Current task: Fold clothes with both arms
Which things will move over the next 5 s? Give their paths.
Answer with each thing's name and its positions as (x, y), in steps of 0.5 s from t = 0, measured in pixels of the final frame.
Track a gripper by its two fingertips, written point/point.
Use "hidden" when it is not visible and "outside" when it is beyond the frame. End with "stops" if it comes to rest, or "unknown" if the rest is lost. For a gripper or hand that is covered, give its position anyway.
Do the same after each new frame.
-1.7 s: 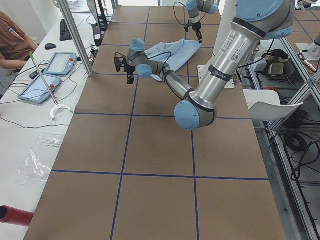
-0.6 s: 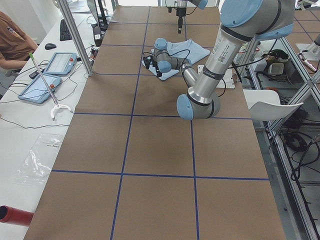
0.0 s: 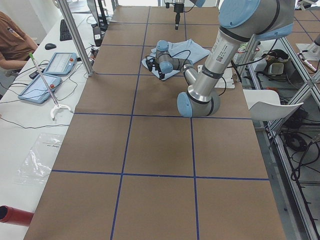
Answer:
light blue shirt: (175, 58) (175, 58) (175, 58) (175, 58) (175, 58) (175, 58) (175, 58) (174, 58) (172, 59) (161, 65) (150, 70)
robot's left gripper: (161, 79)/(157, 71) (166, 81)/(162, 74) (167, 77)/(166, 75) (168, 74)/(168, 74) (168, 79)/(166, 76) (168, 81)/(165, 74) (168, 80)/(166, 76) (166, 76)/(166, 76) (159, 76)/(159, 76) (141, 78)/(141, 78) (119, 80)/(119, 80)
robot's right gripper: (176, 30)/(177, 29) (176, 31)/(177, 29) (176, 31)/(176, 29) (175, 30)/(176, 29) (175, 31)/(176, 29) (175, 31)/(175, 29) (175, 31)/(175, 29) (175, 31)/(175, 30) (174, 31)/(175, 29) (172, 31)/(172, 29) (169, 32)/(170, 31)

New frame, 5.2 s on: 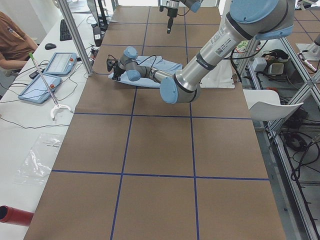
robot's left gripper: (114, 79)/(114, 79) (112, 81)/(111, 75) (121, 89)/(121, 78) (133, 87)/(134, 77) (139, 87)/(139, 76) (139, 87)/(139, 77) (142, 87)/(142, 77) (146, 87)/(145, 76) (148, 84)/(147, 74) stops
robot's right gripper: (168, 34)/(169, 32) (166, 39)/(167, 36) (166, 48)/(167, 44) (169, 63)/(169, 56) (173, 68)/(171, 61) (175, 71)/(172, 64) (174, 71)/(171, 63) (171, 65)/(169, 58) (173, 56)/(171, 49) (167, 55)/(165, 48) (158, 64)/(156, 57)

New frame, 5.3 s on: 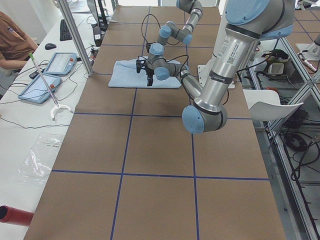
robot's left gripper: (148, 86)/(148, 76) (147, 87)/(147, 77) (147, 86)/(147, 75) (148, 85)/(147, 74) (148, 82)/(147, 71) (148, 80)/(148, 69) (155, 78)/(154, 67) stops
robot's right gripper: (155, 67)/(153, 60) (153, 69)/(151, 61) (153, 68)/(151, 61) (151, 66)/(149, 58) (148, 55)/(145, 47) (149, 49)/(147, 43) (155, 51)/(153, 45) (145, 59)/(144, 53) (138, 63)/(137, 56) (136, 64)/(135, 57) (132, 58)/(131, 51)

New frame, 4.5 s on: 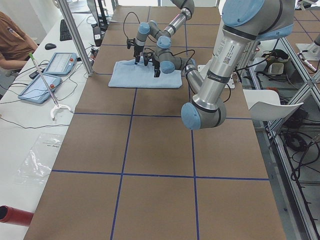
robot's left gripper: (155, 77)/(154, 66) (155, 77)/(154, 66) (155, 76)/(154, 66) (162, 78)/(160, 68) (178, 85)/(175, 76) (181, 88)/(178, 80) (178, 89)/(175, 82) (177, 89)/(175, 83) (178, 88)/(175, 83) (178, 88)/(176, 83) (177, 84)/(177, 84)
robot's right gripper: (136, 64)/(135, 57) (132, 58)/(131, 51) (132, 56)/(130, 49) (144, 52)/(142, 48) (160, 50)/(159, 45) (164, 49)/(164, 45) stops

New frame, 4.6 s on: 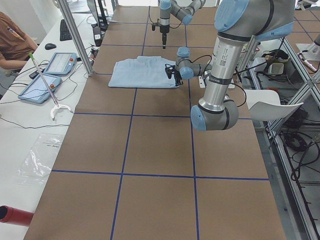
light blue shirt: (146, 73) (146, 73) (146, 73) (146, 73) (146, 73) (146, 73) (146, 73) (146, 73) (147, 73) (152, 73) (162, 73)
robot's left gripper: (177, 86)/(176, 84) (177, 83)/(177, 83) (177, 81)/(177, 81) (177, 81)/(177, 81) (177, 81)/(177, 81) (177, 81)/(177, 81) (177, 82)/(177, 82) (177, 83)/(177, 83) (176, 82)/(176, 82) (179, 78)/(179, 78) (191, 73)/(191, 73)
robot's right gripper: (164, 49)/(164, 45) (166, 51)/(166, 47) (172, 59)/(176, 54) (175, 64)/(181, 59) (176, 68)/(182, 63) (177, 70)/(184, 65) (178, 70)/(183, 66) (179, 69)/(182, 68) (180, 68)/(180, 68) (181, 64)/(181, 64) (191, 59)/(191, 59)

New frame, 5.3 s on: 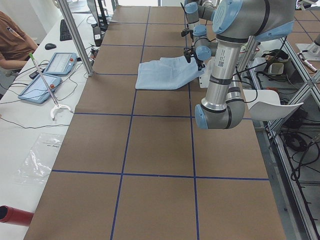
light blue shirt: (168, 73) (165, 73) (161, 74) (158, 75) (157, 75) (155, 75) stops
robot's left gripper: (200, 70)/(200, 70) (196, 68)/(196, 68) (177, 67)/(177, 67) (161, 70)/(161, 70) (151, 72)/(151, 72) (147, 75)/(147, 75) (146, 76)/(146, 76) (142, 81)/(140, 75) (135, 86)/(133, 76) (125, 100)/(126, 89) (113, 121)/(119, 110)
robot's right gripper: (199, 55)/(199, 55) (189, 53)/(189, 53) (176, 53)/(176, 53) (165, 54)/(165, 54) (154, 57)/(155, 57) (147, 60)/(147, 60) (145, 63)/(145, 63) (144, 64)/(149, 61) (140, 58)/(145, 54) (134, 40)/(137, 35) (138, 24)/(139, 19)

